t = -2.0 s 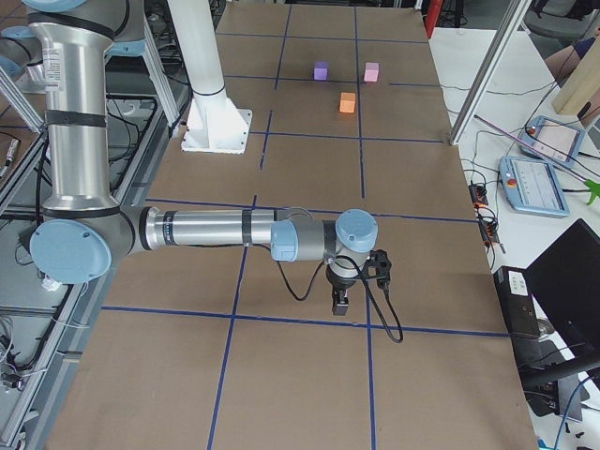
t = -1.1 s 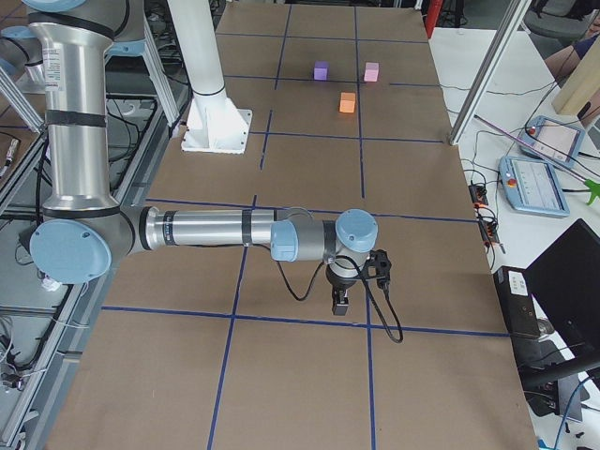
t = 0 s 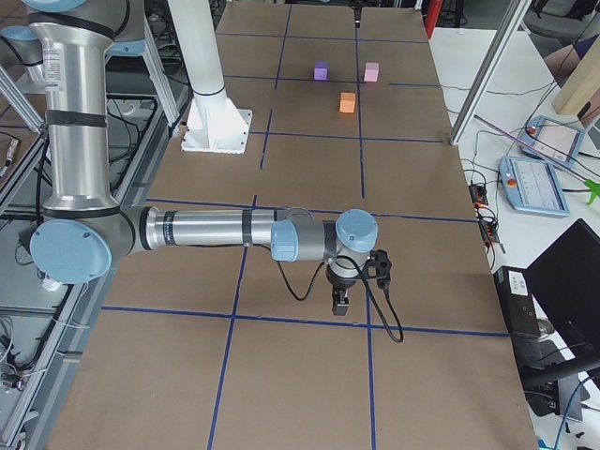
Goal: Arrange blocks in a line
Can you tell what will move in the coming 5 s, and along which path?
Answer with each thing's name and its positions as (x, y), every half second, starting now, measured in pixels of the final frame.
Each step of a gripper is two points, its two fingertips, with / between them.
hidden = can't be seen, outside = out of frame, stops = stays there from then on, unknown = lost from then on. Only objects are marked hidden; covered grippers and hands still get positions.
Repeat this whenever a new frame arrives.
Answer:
orange block: (348, 103) (348, 103) (348, 103) (348, 103) (348, 103) (348, 103) (348, 103) (348, 103) (352, 84) (356, 63) (355, 58)
robot's left gripper: (353, 23)/(352, 30) (353, 53)/(353, 61) (344, 81)/(344, 90) (337, 89)/(336, 100) (340, 89)/(338, 101) (345, 91)/(343, 103) (346, 95)/(345, 107) (345, 100)/(344, 110) (348, 94)/(348, 101) (356, 64)/(355, 70) (348, 56)/(347, 61)

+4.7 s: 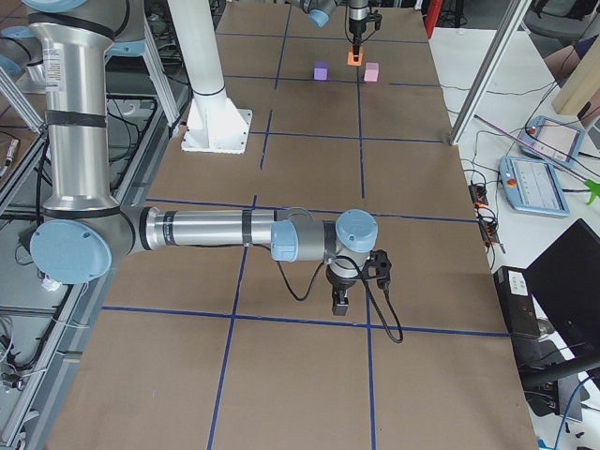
orange block: (355, 56) (354, 59) (352, 63) (348, 71) stops
robot's left gripper: (352, 57)/(351, 63) (347, 58)/(347, 63) (347, 64)/(347, 69) (343, 71)/(343, 76) (343, 72)/(343, 77) (342, 72)/(342, 77) (342, 70)/(342, 78) (343, 66)/(342, 75) (345, 48)/(346, 56) (352, 27)/(351, 35) (355, 4)/(351, 12)

